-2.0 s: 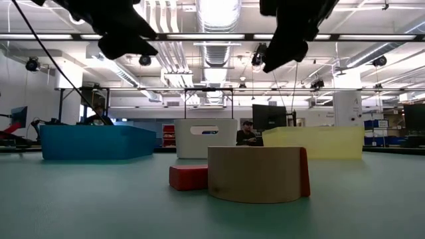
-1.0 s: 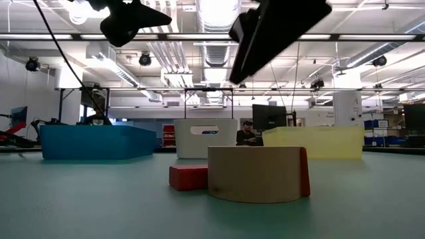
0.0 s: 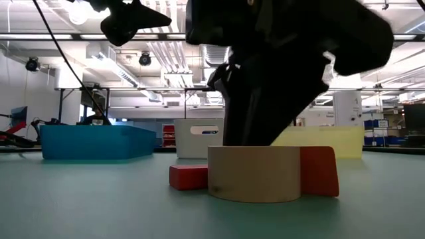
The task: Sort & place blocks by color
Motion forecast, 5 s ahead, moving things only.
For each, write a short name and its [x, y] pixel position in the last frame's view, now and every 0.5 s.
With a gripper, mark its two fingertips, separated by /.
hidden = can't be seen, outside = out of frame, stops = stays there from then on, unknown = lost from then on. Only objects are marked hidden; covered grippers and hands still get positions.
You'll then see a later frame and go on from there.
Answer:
long flat red block: [215, 176] [216, 175] [226, 137] [233, 79] [230, 31] [224, 0] [224, 0] [224, 0] [221, 1] [202, 10] [163, 39]
orange rectangular block: [305, 171] [322, 172] [328, 173] stops
robot's left gripper: [167, 19]/outside [167, 19]/outside [168, 19]/outside [169, 11]/outside outside outside outside outside outside outside [164, 30]/[170, 23]
robot's right gripper: [249, 158]/[232, 154] [243, 182]/[231, 178] [237, 158]/[228, 154] [239, 70]/[234, 72] outside outside outside outside outside outside outside/[257, 6]

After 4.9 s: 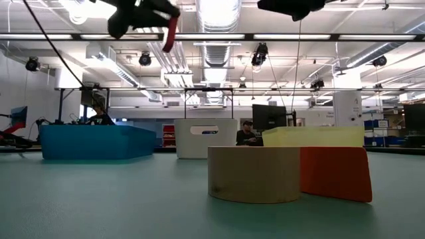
long flat red block: [171, 33] [133, 63] [108, 104] hidden hidden hidden hidden hidden hidden hidden hidden
robot's left gripper: [171, 21]/[176, 13] [141, 56]/[147, 54] [118, 101]/[122, 102] [118, 128]/[122, 130] [118, 134]/[122, 136] [118, 134]/[123, 137] [119, 127]/[125, 130] [149, 75]/[155, 73] [170, 35]/[173, 28] [167, 35]/[167, 25] [147, 21]/[141, 5]
robot's right gripper: outside/[257, 4] outside/[257, 6] [261, 1]/[258, 8] [261, 2]/[258, 9] [261, 2]/[258, 9] [261, 2]/[258, 9] [261, 1]/[258, 9] [269, 5]/[261, 21] [313, 34]/[297, 51] [361, 67]/[312, 79] [364, 157]/[297, 150]

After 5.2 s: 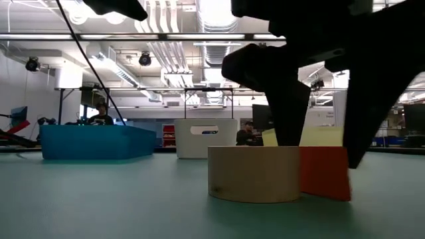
orange rectangular block: [318, 172] [304, 162] [252, 118] [203, 77] hidden hidden hidden hidden hidden hidden hidden
robot's left gripper: [143, 16]/outside [143, 16]/outside [141, 14]/outside [140, 0]/outside [135, 2]/outside [133, 11]/[127, 1] [132, 15]/[126, 4] [132, 26]/[126, 17] [135, 24]/[129, 14] [136, 22]/[131, 11] [137, 19]/[131, 9]
robot's right gripper: [349, 161]/[295, 157] [330, 163]/[314, 162] [253, 64]/[249, 65] [206, 88]/[206, 88] [206, 131]/[206, 131] [203, 138]/[204, 137] [203, 135]/[205, 135] [218, 96]/[218, 99] [200, 24]/[199, 36] outside/[223, 8] [265, 118]/[254, 122]

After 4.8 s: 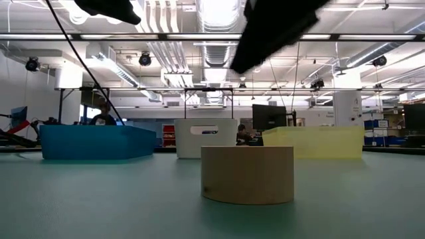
rounded natural wood block: [248, 175] [253, 176] [265, 173] [261, 63] hidden hidden hidden hidden hidden hidden hidden
robot's left gripper: [137, 20]/[131, 9] [140, 15]/[133, 5] [140, 15]/[133, 5] [141, 13]/[135, 3] [141, 12]/[135, 1] [142, 11]/outside [143, 9]/outside [115, 28]/[107, 25] [97, 53]/[97, 53] [95, 59]/[95, 59] [96, 58]/[96, 58]
robot's right gripper: [245, 47]/[238, 65] [281, 189]/[266, 177] [277, 185]/[273, 182] [267, 73]/[267, 73] [275, 92]/[277, 92] [289, 126]/[291, 126] [286, 142]/[290, 141] [277, 104]/[282, 106] [308, 72]/[306, 74] [329, 47]/[327, 47] [327, 47]/[327, 47]

